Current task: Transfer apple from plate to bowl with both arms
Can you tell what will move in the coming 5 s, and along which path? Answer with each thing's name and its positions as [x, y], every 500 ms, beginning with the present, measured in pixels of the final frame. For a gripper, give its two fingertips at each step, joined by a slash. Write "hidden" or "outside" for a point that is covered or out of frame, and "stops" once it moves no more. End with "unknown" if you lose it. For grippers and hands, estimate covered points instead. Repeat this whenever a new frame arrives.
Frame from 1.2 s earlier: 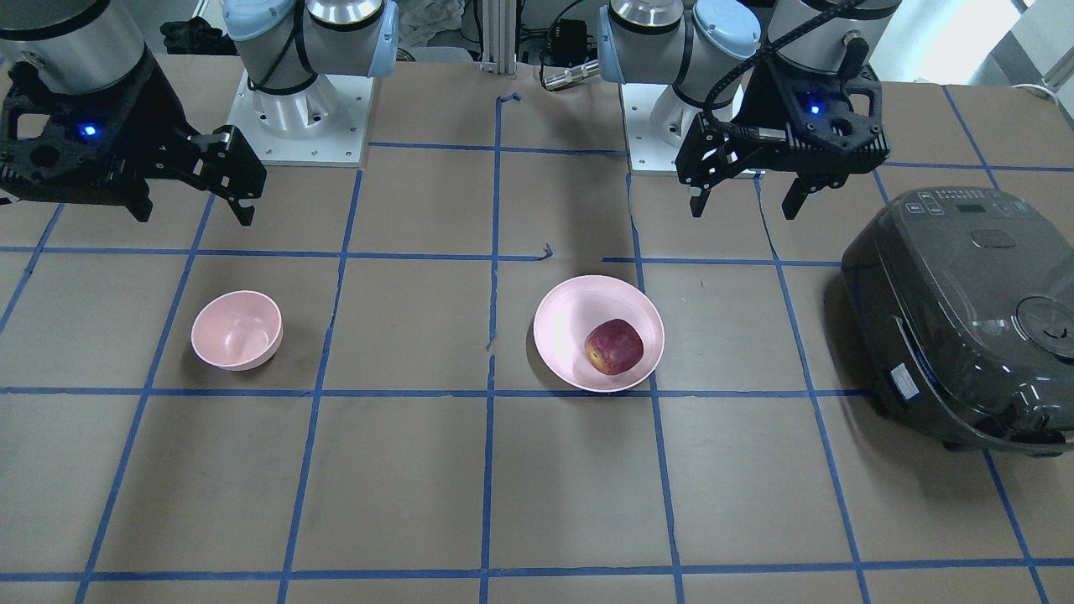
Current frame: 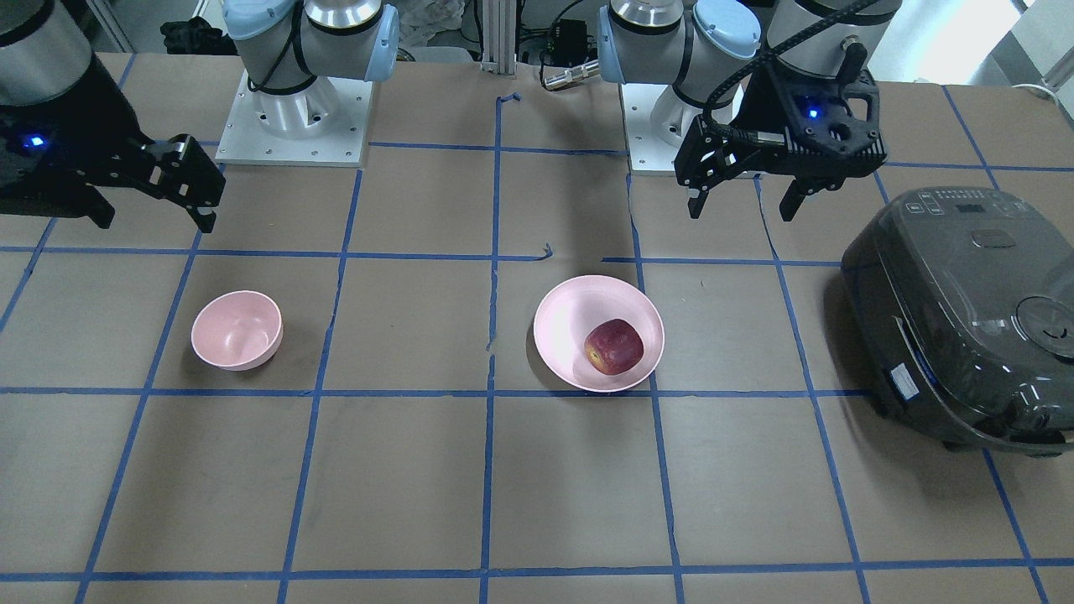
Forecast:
red apple: [614, 347] [614, 347] [614, 347] [614, 347] [614, 347] [617, 348] [621, 349] [622, 350] [621, 351] [608, 351] [569, 342]
small pink bowl: [237, 331] [237, 331] [237, 331] [237, 331] [237, 331] [237, 331] [238, 331] [275, 330] [362, 329] [409, 327] [414, 326]
robot's left gripper: [780, 216]/[696, 214] [778, 216]/[695, 214] [776, 217]/[693, 215] [771, 225]/[690, 224] [739, 267]/[669, 276] [682, 293]/[629, 317] [653, 320]/[609, 351] [632, 331]/[589, 362] [630, 337]/[593, 361] [627, 341]/[590, 354] [584, 342]/[543, 349]
robot's right gripper: [207, 225]/[113, 221] [81, 223]/outside [59, 223]/outside [144, 310]/[71, 316] [194, 329]/[130, 334] [222, 328]/[170, 334] [212, 335]/[200, 336] [211, 336]/[208, 336] [324, 340]/[321, 340] [376, 327]/[374, 328] [382, 323]/[372, 323]

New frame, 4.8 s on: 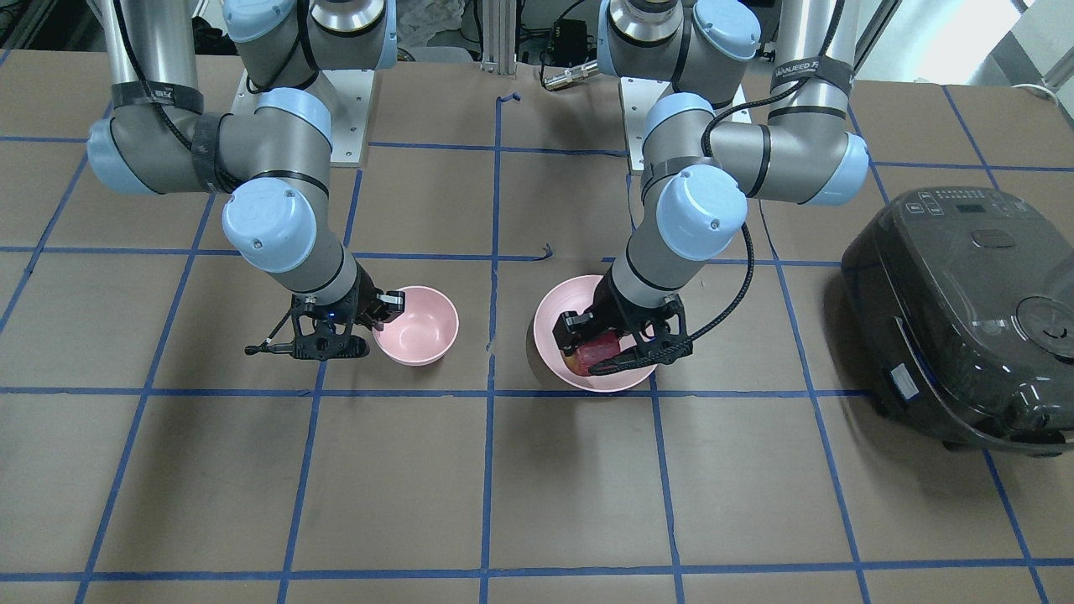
red apple: [592, 349] [537, 333] [481, 317] [437, 308] [428, 317] [418, 327] stops
robot's left gripper: [607, 341]/[568, 351] [553, 335]/[511, 341] [500, 317]/[458, 323] [450, 294]/[405, 298] [440, 311]/[396, 315] [448, 310]/[386, 314] [537, 311]/[469, 309] [706, 265]/[630, 254] [778, 213]/[694, 201] stops
robot's right gripper: [379, 324]/[376, 324] [381, 328]/[352, 329] [287, 350]/[220, 348] [221, 323]/[145, 319] [150, 233]/[54, 228] [174, 212]/[75, 210] [286, 220]/[194, 213] [329, 236]/[238, 227] stops

